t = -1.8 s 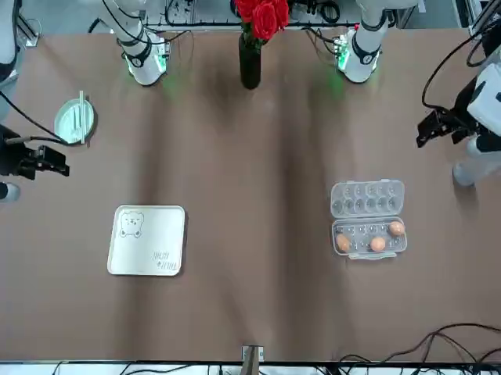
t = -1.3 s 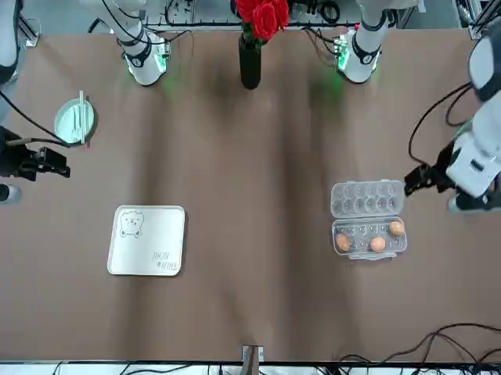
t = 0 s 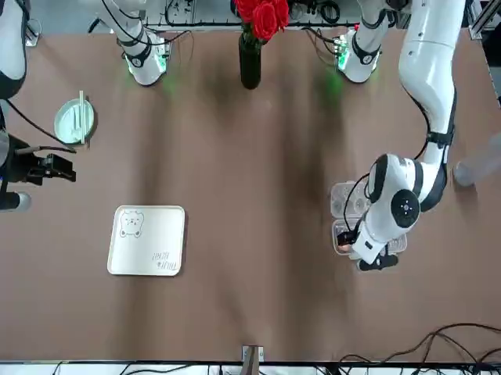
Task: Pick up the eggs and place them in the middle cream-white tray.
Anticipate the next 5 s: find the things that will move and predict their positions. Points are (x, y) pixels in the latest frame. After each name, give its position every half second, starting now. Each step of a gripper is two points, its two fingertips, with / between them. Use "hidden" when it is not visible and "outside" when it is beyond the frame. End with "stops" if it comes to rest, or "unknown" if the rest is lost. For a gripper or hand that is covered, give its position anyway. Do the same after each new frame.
left gripper: (75, 179)/(72, 166) (81, 183)/(79, 170) (81, 183)/(79, 170) (81, 183)/(79, 170) (81, 183)/(79, 170) (82, 183)/(80, 170) (82, 183)/(80, 170) (83, 184)/(80, 170) (83, 184)/(80, 170) (93, 185)/(90, 171) (102, 186)/(100, 172)
right gripper: (340, 243)/(358, 241) (337, 245)/(356, 244) (333, 238)/(354, 242) (335, 241)/(353, 244) (338, 241)/(351, 244) (341, 247)/(354, 248) (287, 227)/(301, 230) (242, 209)/(256, 214) (233, 206)/(249, 213) (231, 207)/(250, 213) (228, 208)/(252, 213)

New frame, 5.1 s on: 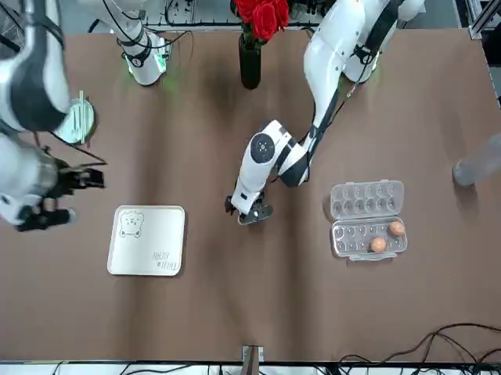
left gripper: (104, 186)/(102, 173) (145, 192)/(143, 181) (196, 203)/(194, 192) (243, 202)/(242, 190) (251, 209)/(254, 194) (250, 214)/(258, 201) (248, 218)/(260, 206) (246, 217)/(255, 208) (246, 217)/(255, 208) (222, 218)/(232, 207) (168, 222)/(178, 211)
right gripper: (228, 208)/(252, 213) (273, 218)/(296, 223) (320, 227)/(344, 230) (363, 235)/(385, 233) (383, 247)/(399, 232) (382, 254)/(395, 235) (380, 255)/(391, 236) (377, 256)/(387, 236) (380, 255)/(386, 235) (381, 255)/(385, 234) (379, 253)/(383, 232)

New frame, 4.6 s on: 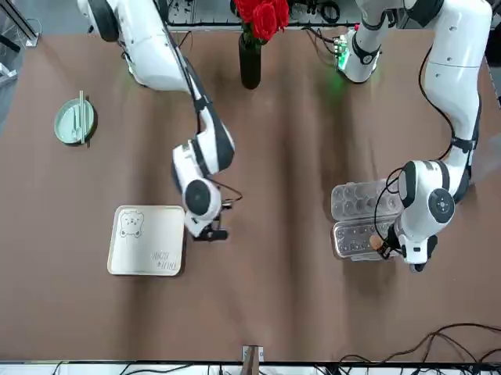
brown egg: (377, 241) (374, 239) (375, 240) (378, 239) (360, 231) (326, 223) hidden (254, 209) (253, 209) (251, 206) (250, 206)
left gripper: (217, 219)/(227, 206) (156, 223)/(166, 213) (118, 229)/(129, 220) (111, 237)/(121, 230) (114, 245)/(126, 238) (114, 249)/(127, 242) (114, 249)/(129, 243) stops
right gripper: (381, 255)/(385, 234) (379, 253)/(382, 232) (376, 252)/(381, 233) (377, 250)/(383, 232) (358, 241)/(365, 224) (300, 224)/(309, 211) (249, 209)/(264, 203) (244, 210)/(261, 203) (246, 212)/(262, 204) (250, 220)/(264, 205) (275, 232)/(286, 212)

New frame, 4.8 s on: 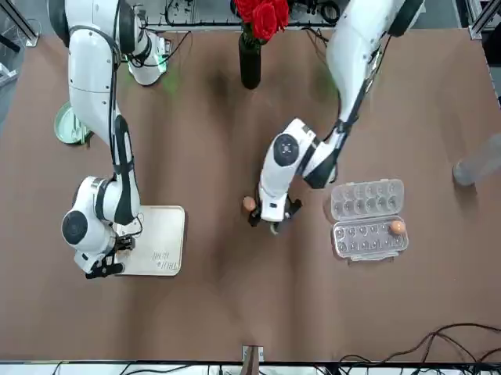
brown egg: (398, 227) (398, 227) (398, 227) (398, 227) (398, 227) (398, 227) (398, 227) (405, 226) (409, 226) (394, 225) (380, 225)
left gripper: (113, 251)/(132, 245) (112, 250)/(130, 243) (122, 246)/(139, 238) (141, 240)/(158, 230) (186, 225)/(202, 211) (231, 209)/(247, 191) (237, 211)/(257, 192) (237, 218)/(258, 198) (237, 224)/(259, 204) (238, 226)/(258, 206) (239, 227)/(258, 208)
right gripper: (253, 224)/(265, 205) (308, 244)/(318, 222) (358, 252)/(365, 218) (398, 256)/(402, 210) (402, 251)/(404, 211) (406, 247)/(406, 211) (402, 243)/(404, 214) (410, 241)/(412, 215) (414, 239)/(415, 216) (399, 239)/(401, 216) (384, 238)/(386, 215)

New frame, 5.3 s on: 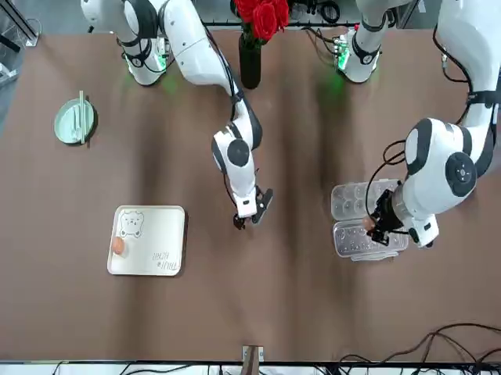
brown egg: (370, 223) (363, 223) (351, 220) (322, 216) (287, 213) (272, 215) (256, 217) (246, 221) (244, 226) (243, 229) (242, 231)
left gripper: (239, 227)/(258, 208) (240, 224)/(254, 211) (233, 224)/(247, 211) (210, 223)/(224, 210) (181, 227)/(196, 214) (163, 235)/(178, 223) (145, 243)/(160, 231) (135, 249)/(149, 237) (135, 253)/(149, 240) stops
right gripper: (374, 237)/(377, 214) (367, 235)/(369, 213) (354, 233)/(357, 211) (326, 230)/(328, 207) (290, 227)/(292, 205) (273, 228)/(276, 207) (257, 228)/(259, 208) (247, 230)/(249, 210) (248, 236)/(251, 211) (273, 236)/(277, 210) (335, 226)/(340, 205)

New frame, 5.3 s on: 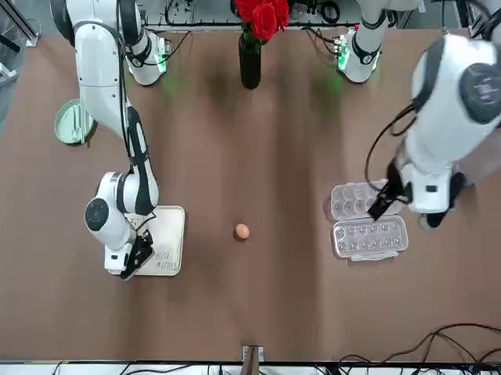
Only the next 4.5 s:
left gripper: (135, 255)/(149, 244) (135, 256)/(149, 243) (134, 257)/(152, 240) (132, 258)/(154, 236) (132, 257)/(153, 234) (139, 249)/(160, 226) (185, 231)/(203, 209) (212, 231)/(232, 208) (229, 234)/(250, 210) (231, 243)/(251, 219)
right gripper: (373, 220)/(377, 202) (392, 174)/(390, 156) (397, 160)/(395, 141) (405, 164)/(404, 144) (408, 165)/(407, 145) (409, 165)/(408, 145) (415, 168)/(414, 148) (424, 170)/(424, 151) (429, 171)/(429, 153) (428, 172)/(428, 154)

